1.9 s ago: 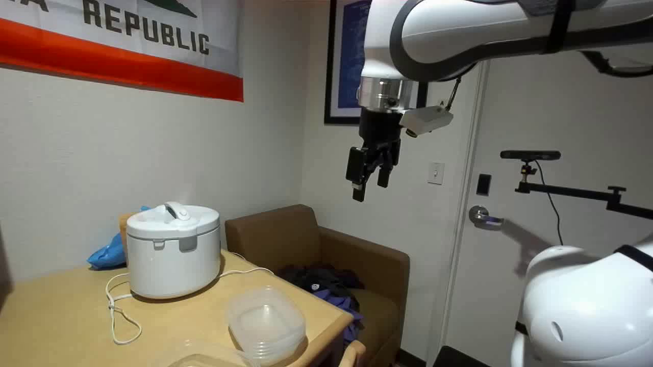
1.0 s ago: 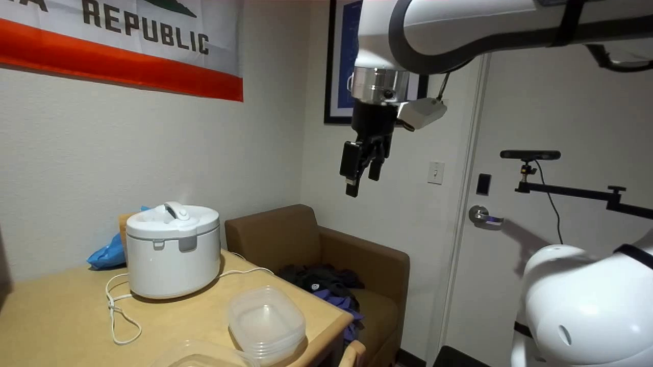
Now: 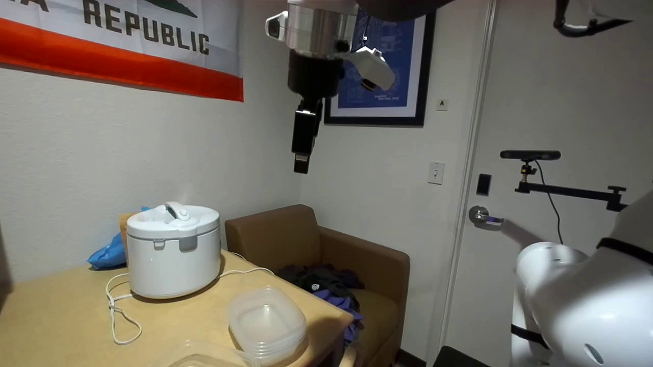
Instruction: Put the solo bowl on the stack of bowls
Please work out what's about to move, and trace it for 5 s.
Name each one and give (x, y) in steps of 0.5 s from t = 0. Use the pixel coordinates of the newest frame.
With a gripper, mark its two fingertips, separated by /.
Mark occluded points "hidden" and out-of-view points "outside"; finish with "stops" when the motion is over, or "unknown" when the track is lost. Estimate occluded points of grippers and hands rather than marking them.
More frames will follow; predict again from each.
gripper: (305, 146)/(299, 170) (267, 152)/(258, 176) (209, 211)/(205, 237) (215, 254)/(216, 282) (242, 263)/(239, 294) (233, 260)/(227, 293) (227, 277)/(202, 302) (219, 306)/(191, 333) (214, 309)/(185, 337) (216, 328)/(188, 354) (217, 340)/(189, 366)

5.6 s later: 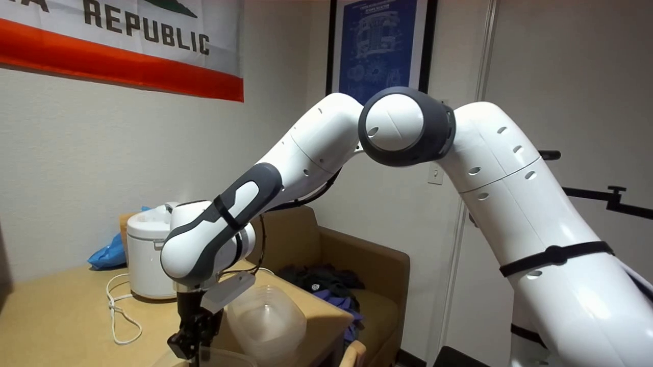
clear plastic bowl: (201, 361) (179, 354) (174, 339) (196, 335) (218, 330) (238, 322) (256, 308) (260, 308) (259, 314) (258, 320) (262, 323)
gripper: (206, 358)/outside (189, 335)/(188, 336) (195, 310)/(193, 312) (230, 297)/(228, 298) (255, 298)/(253, 299) (254, 299)/(252, 300) (272, 285)/(270, 286) (286, 286)/(284, 286) (281, 290)/(280, 290) (270, 295)/(269, 295) (275, 302)/(271, 303)

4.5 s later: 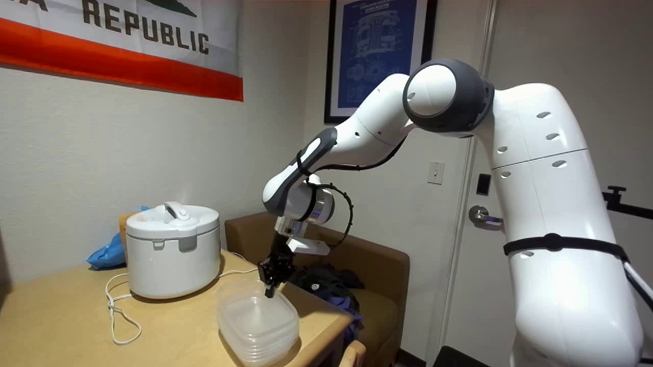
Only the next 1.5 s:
gripper: (270, 296)/(269, 296) (275, 302)/(271, 303) (287, 288)/(268, 291) (299, 267)/(272, 271)

